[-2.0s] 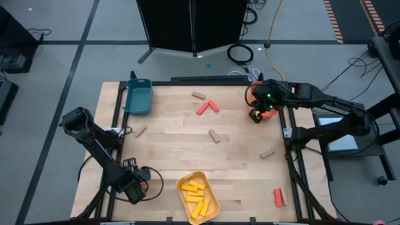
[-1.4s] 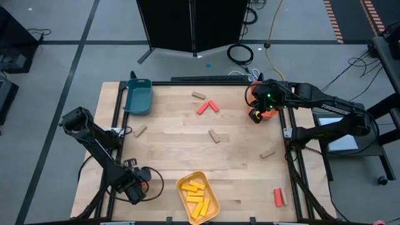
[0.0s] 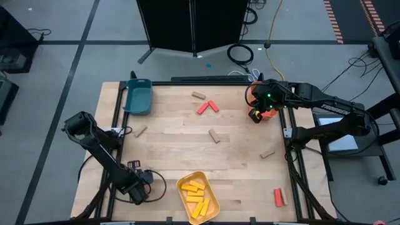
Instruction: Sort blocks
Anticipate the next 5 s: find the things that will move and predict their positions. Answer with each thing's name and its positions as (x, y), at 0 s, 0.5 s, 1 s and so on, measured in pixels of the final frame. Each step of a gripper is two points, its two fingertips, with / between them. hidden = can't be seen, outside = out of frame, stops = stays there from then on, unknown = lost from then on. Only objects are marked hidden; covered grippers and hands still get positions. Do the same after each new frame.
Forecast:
red block: hidden hidden (192, 142) (220, 110) (238, 102) (252, 102) (258, 104) stops
robot's left gripper: (139, 179)/(140, 187) (143, 180)/(143, 183) (184, 148)/(184, 151) (223, 103)/(223, 105) (252, 92)/(253, 92) (254, 96)/(256, 96) (254, 97)/(258, 98) (256, 97)/(259, 100) (228, 93)/(228, 101) (210, 91)/(206, 97) (204, 93)/(206, 100)
robot's right gripper: (250, 105)/(250, 105) (250, 106)/(250, 106) (253, 95)/(253, 95) (267, 88)/(267, 88) (276, 88)/(276, 88) stops

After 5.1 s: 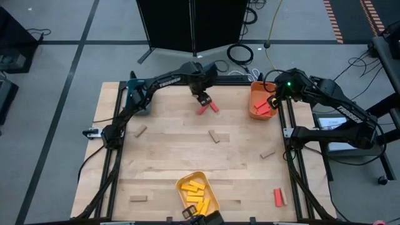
red block: (213, 106) (213, 106) (213, 106) (213, 106) (213, 106) (213, 106) (213, 106) (212, 105) (216, 97) (208, 95) (208, 96)
robot's left gripper: (199, 95)/(202, 101) (199, 104)/(203, 109) (198, 102)/(202, 107) (200, 103)/(204, 109) (200, 104)/(204, 109) (195, 88)/(199, 95) (188, 95)/(191, 101) (195, 102)/(196, 109) (193, 93)/(196, 96) (194, 89)/(197, 88) (206, 93)/(209, 93)
robot's right gripper: (275, 88)/(275, 88) (274, 88)/(274, 88) (272, 90)/(272, 90) (263, 92)/(263, 92) (242, 99)/(242, 99) (223, 103)/(227, 99) (209, 111)/(214, 104) (216, 110)/(217, 109) (215, 98)/(216, 97) (206, 98)/(206, 97) (207, 97)/(208, 96)

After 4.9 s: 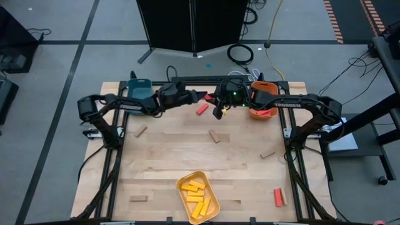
red block: (208, 97) (208, 94) (208, 94) (217, 87) (238, 90) (251, 96) (261, 102) (263, 104) stops
robot's left gripper: (204, 92)/(207, 92) (206, 93)/(209, 93) (208, 93)/(208, 93) (208, 83)/(209, 84) (243, 89)/(244, 89) (256, 98)/(257, 99) (255, 100)/(258, 102) (256, 98)/(257, 100) (232, 87)/(233, 93) (210, 91)/(208, 97) (212, 111)/(209, 116)
robot's right gripper: (207, 99)/(207, 98) (208, 96)/(208, 95) (207, 97)/(208, 94) (223, 98)/(225, 92) (249, 95)/(252, 89) (249, 97)/(252, 91) (248, 97)/(252, 92) (249, 98)/(252, 92) (249, 130)/(250, 125) (263, 177)/(266, 173) (265, 191)/(271, 188)

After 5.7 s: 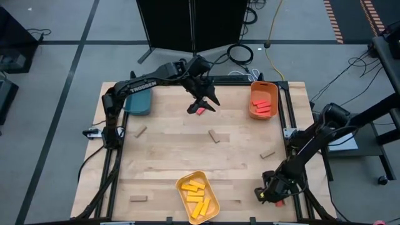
red block: (277, 198) (279, 199) (279, 199) (278, 200) (277, 200) hidden (245, 165) (243, 156) (245, 150) (249, 141) (250, 130)
robot's left gripper: (219, 105)/(215, 111) (219, 105)/(215, 111) (219, 106)/(216, 112) (219, 106)/(216, 112) (219, 106)/(216, 112) (219, 110)/(214, 115) (219, 124)/(212, 127) (234, 133)/(229, 138) (242, 133)/(237, 137) (242, 118)/(239, 122) (249, 125)/(244, 133)
robot's right gripper: (269, 202)/(275, 201) (270, 205)/(276, 204) (275, 203)/(282, 201) (274, 203)/(281, 201) (275, 204)/(279, 203) (264, 198)/(264, 197) (242, 167)/(243, 166) (241, 156)/(241, 155) (241, 153)/(242, 152) (248, 143)/(249, 142) (248, 132)/(248, 132)

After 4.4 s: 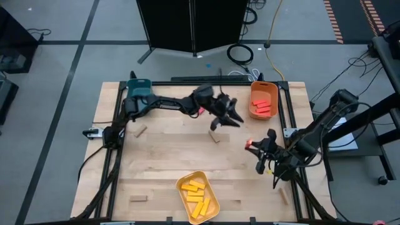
red block: (248, 144) (250, 133) (248, 127) (245, 126) (244, 116) (244, 92) (251, 91) (257, 100) (255, 106) (254, 108) (253, 109)
robot's left gripper: (243, 123)/(240, 127) (247, 125)/(243, 133) (251, 122)/(247, 131) (251, 123)/(247, 132) (249, 124)/(248, 128) (247, 86)/(248, 89) (255, 86)/(256, 88) (262, 100)/(263, 102) (259, 103)/(260, 106) (258, 98)/(260, 104) (232, 102)/(232, 109)
robot's right gripper: (246, 146)/(247, 146) (248, 134)/(249, 133) (246, 129)/(247, 128) (243, 129)/(243, 128) (242, 129)/(243, 127) (252, 117)/(256, 112) (258, 106)/(263, 101) (260, 101)/(265, 97) (259, 101)/(264, 97) (258, 102)/(263, 98) (248, 120)/(251, 114)

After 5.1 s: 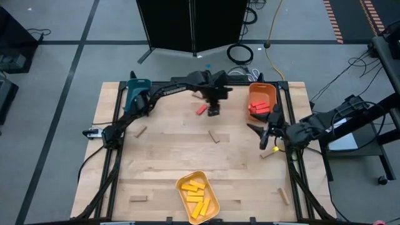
robot's left gripper: (218, 103)/(219, 110) (199, 101)/(201, 107) (201, 103)/(204, 109) (198, 105)/(201, 110) (198, 108)/(202, 113) (199, 108)/(202, 113) (198, 111)/(202, 117) (199, 111)/(202, 117) (196, 113)/(201, 118) (199, 110)/(205, 114) (199, 109)/(206, 111)
robot's right gripper: (247, 123)/(250, 117) (248, 126)/(251, 120) (246, 125)/(249, 119) (245, 123)/(247, 116) (242, 122)/(244, 115) (241, 124)/(244, 117) (242, 124)/(244, 117) (242, 124)/(244, 117) (242, 124)/(244, 117) (243, 133)/(243, 126) (244, 133)/(244, 126)

